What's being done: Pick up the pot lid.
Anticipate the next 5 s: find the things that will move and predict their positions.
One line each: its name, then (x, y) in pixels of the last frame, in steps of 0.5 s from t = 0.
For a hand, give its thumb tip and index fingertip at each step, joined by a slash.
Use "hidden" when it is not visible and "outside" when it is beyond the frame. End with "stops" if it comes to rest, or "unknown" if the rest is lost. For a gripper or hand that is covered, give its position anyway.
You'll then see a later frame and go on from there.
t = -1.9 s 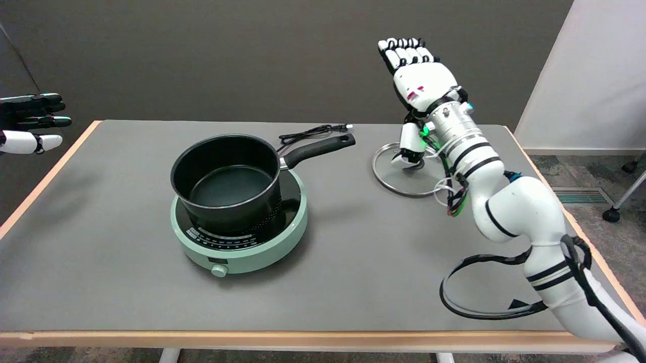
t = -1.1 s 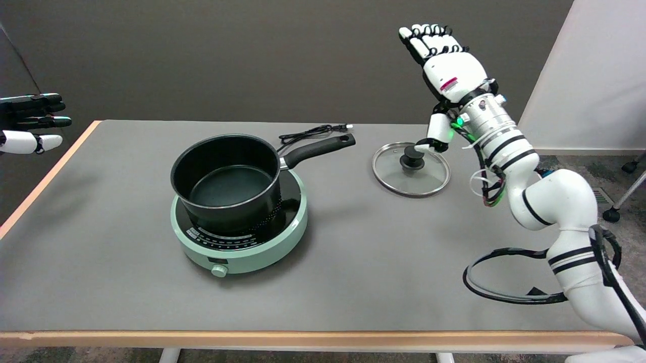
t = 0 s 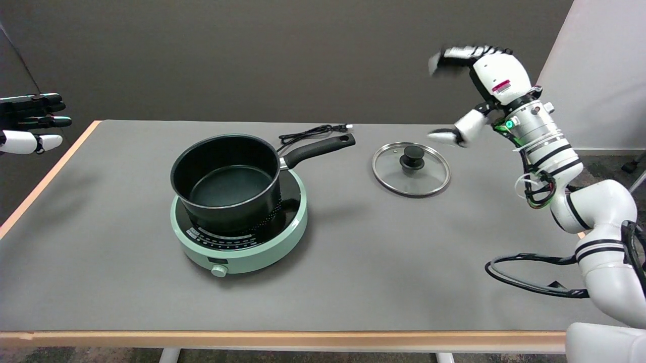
right robot hand: (429, 135)/(432, 72) (427, 94)/(427, 88) (405, 111)/(398, 94) (395, 134)/(387, 118) (398, 143)/(389, 125) (401, 152)/(392, 132) (401, 155)/(394, 135) (401, 157)/(396, 137) (401, 159)/(394, 140) (406, 162)/(398, 143) (407, 164)/(400, 147)

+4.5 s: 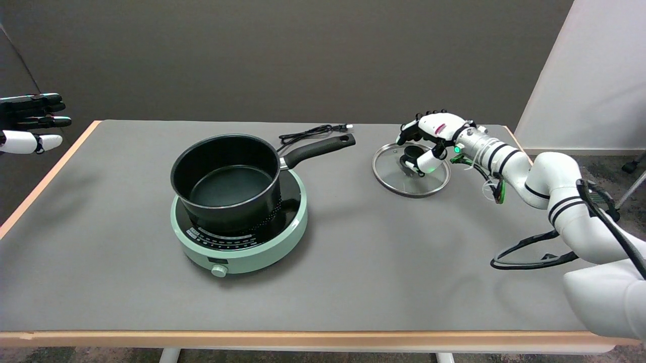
glass pot lid: (411, 168) (411, 168) (411, 168) (411, 169) (411, 169) (411, 169) (412, 169) (410, 164) (408, 160) (401, 150) (403, 135)
right robot hand: (406, 162)/(398, 143) (407, 164)/(400, 147) (409, 165)/(402, 150) (409, 166)/(404, 153) (408, 165)/(403, 154) (406, 167)/(402, 155) (404, 169)/(401, 154) (403, 166)/(398, 150) (402, 163)/(396, 146) (396, 154)/(389, 137) (398, 139)/(389, 122)

